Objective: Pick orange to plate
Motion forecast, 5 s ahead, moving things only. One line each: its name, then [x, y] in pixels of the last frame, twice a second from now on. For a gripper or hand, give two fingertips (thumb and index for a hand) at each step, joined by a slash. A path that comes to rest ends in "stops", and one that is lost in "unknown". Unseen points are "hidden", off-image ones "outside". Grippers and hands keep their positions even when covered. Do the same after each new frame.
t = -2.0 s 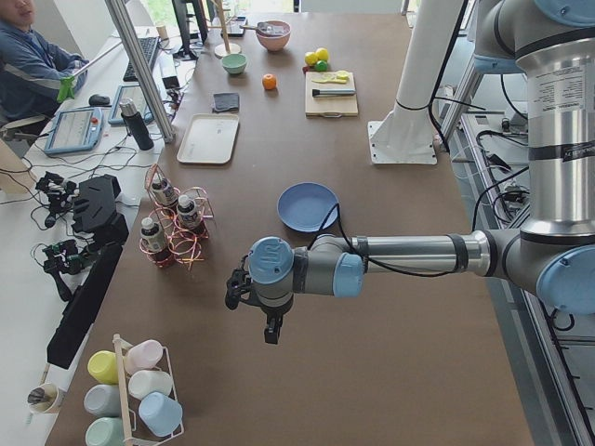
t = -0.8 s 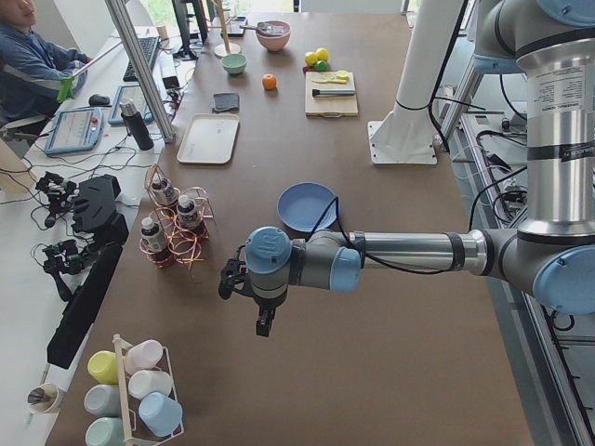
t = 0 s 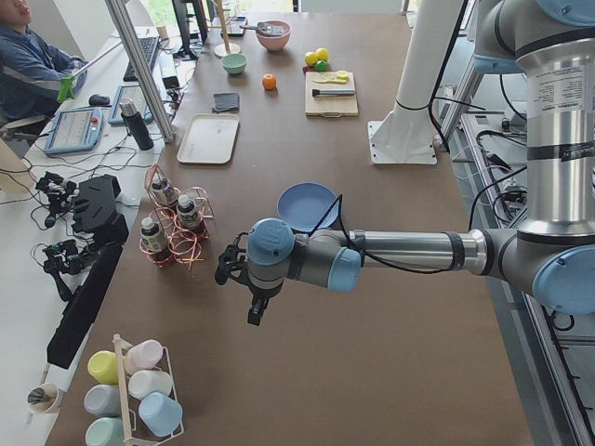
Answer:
blue plate: [308, 206] [308, 206] [308, 206] [308, 206] [308, 206] [308, 205] [308, 203] [308, 202] [284, 165] [276, 146] [280, 141]
hand on the right: [78, 63]/[86, 66] [84, 59]/[92, 59] [86, 57]/[95, 56] [82, 60]/[90, 60] [78, 63]/[85, 65] stops
robot's left gripper: [257, 317]/[269, 284] [244, 305]/[258, 274] [237, 294]/[253, 264] [255, 274]/[265, 246] [281, 257]/[286, 231] [301, 244]/[303, 220] [304, 237]/[306, 222] [303, 228]/[303, 227] [281, 197]/[281, 196] [280, 158]/[280, 158] [284, 154]/[284, 153]
robot's right gripper: [293, 4]/outside [293, 5]/outside [286, 7]/outside [278, 27]/[277, 19] [276, 37]/[277, 30] stops

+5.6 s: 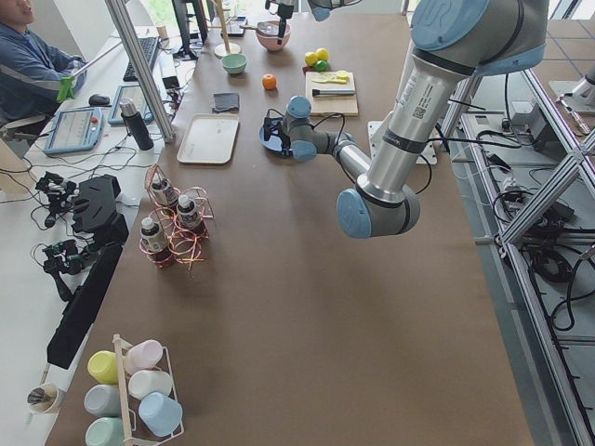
orange: [270, 82] [270, 82] [270, 82] [270, 82] [270, 82] [269, 83] [269, 86] [269, 88] [276, 107] [284, 127] [285, 132]
robot's left gripper: [278, 159]/[278, 148] [261, 192]/[265, 170] [244, 241]/[253, 214] [251, 272]/[260, 241] [253, 268]/[262, 237] [252, 267]/[261, 236] [252, 268]/[261, 237] [253, 270]/[262, 239] [254, 271]/[263, 240] [258, 273]/[266, 242] [258, 274]/[266, 243]
robot's right gripper: [275, 39]/[275, 32] [267, 45]/[268, 37] [258, 59]/[260, 49] [259, 74]/[260, 63] [265, 80]/[266, 69] [266, 82]/[266, 72] [265, 83]/[266, 75] [264, 91]/[266, 83] [272, 116]/[277, 107] [278, 133]/[285, 123] [279, 134]/[285, 124]

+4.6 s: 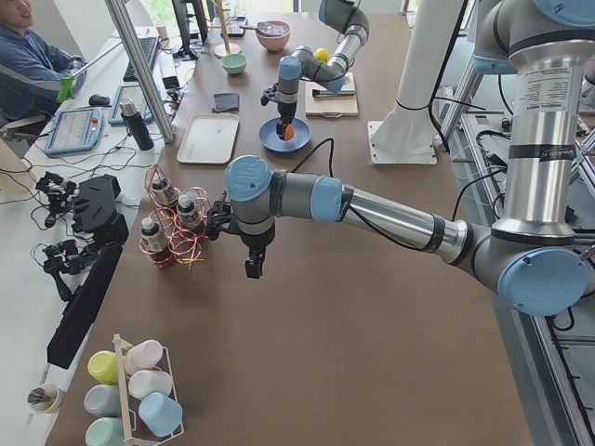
robot's left gripper: [258, 274]/[266, 242] [259, 275]/[266, 244] [260, 280]/[267, 248] [262, 289]/[268, 257] [264, 293]/[269, 261] [264, 294]/[268, 262] [264, 297]/[269, 264] [265, 299]/[269, 267] [268, 302]/[271, 269] stops
robot's right gripper: [279, 134]/[285, 124] [279, 134]/[285, 123] [266, 119]/[273, 107] [251, 75]/[256, 66] [255, 33]/[256, 24] [269, 8]/outside [284, 4]/outside [289, 5]/outside stops

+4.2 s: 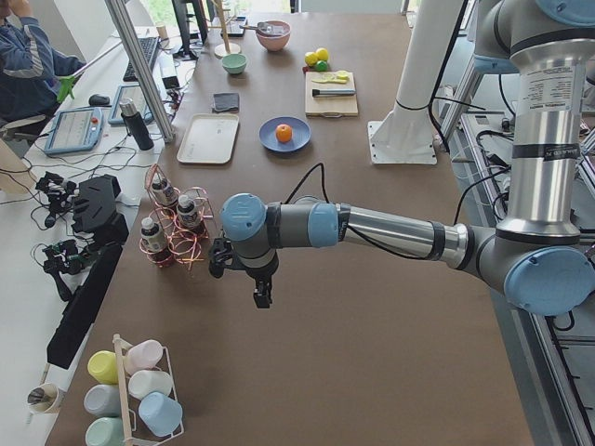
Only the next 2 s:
hand on the left: [9, 4]/[13, 0] [10, 5]/[14, 0] [12, 7]/[15, 0] [31, 33]/[34, 31] [58, 72]/[63, 76]

